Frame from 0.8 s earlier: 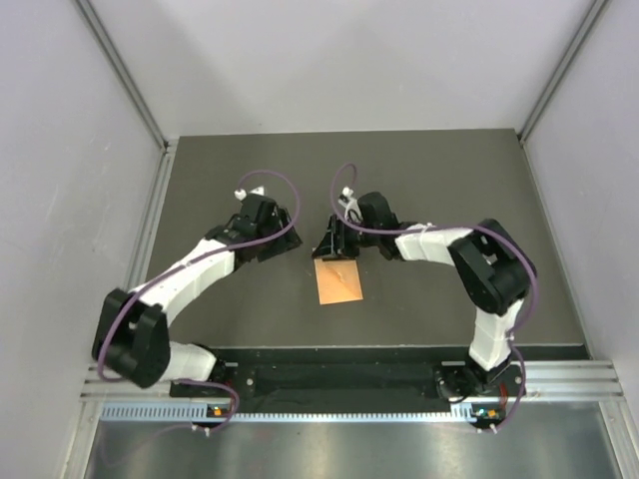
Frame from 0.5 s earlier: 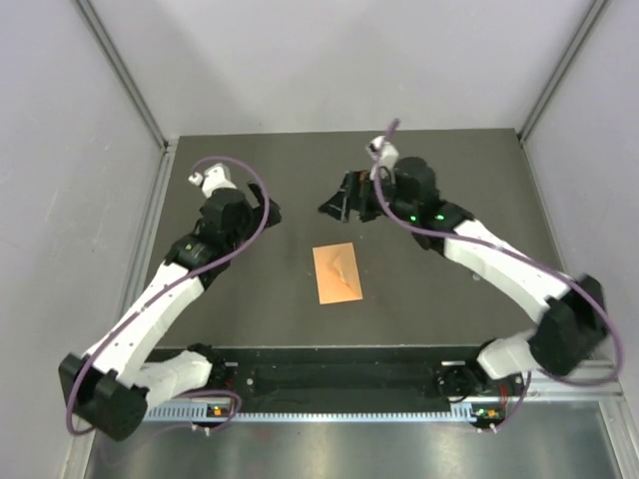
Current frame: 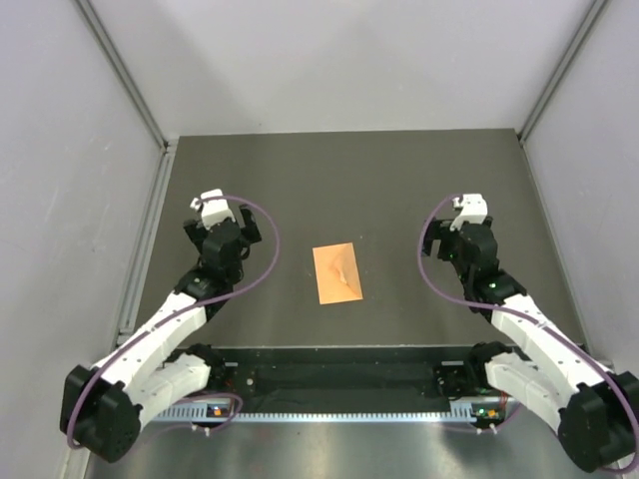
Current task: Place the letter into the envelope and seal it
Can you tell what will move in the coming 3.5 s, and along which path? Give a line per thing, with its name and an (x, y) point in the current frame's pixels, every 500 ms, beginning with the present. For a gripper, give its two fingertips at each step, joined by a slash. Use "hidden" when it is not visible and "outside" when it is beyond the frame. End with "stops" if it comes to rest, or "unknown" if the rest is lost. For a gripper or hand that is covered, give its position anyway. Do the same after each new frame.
robot's left gripper: (211, 228)/(246, 218) (214, 255)/(247, 251) (220, 231)/(253, 228) (229, 225)/(261, 226) (226, 225)/(259, 228) (207, 235)/(238, 231) stops
robot's right gripper: (425, 232)/(461, 231) (437, 233)/(473, 231) (443, 215)/(479, 216) (434, 213)/(469, 213) (433, 215)/(467, 216) (434, 237)/(469, 236) (439, 233)/(474, 229) (439, 232)/(473, 227)

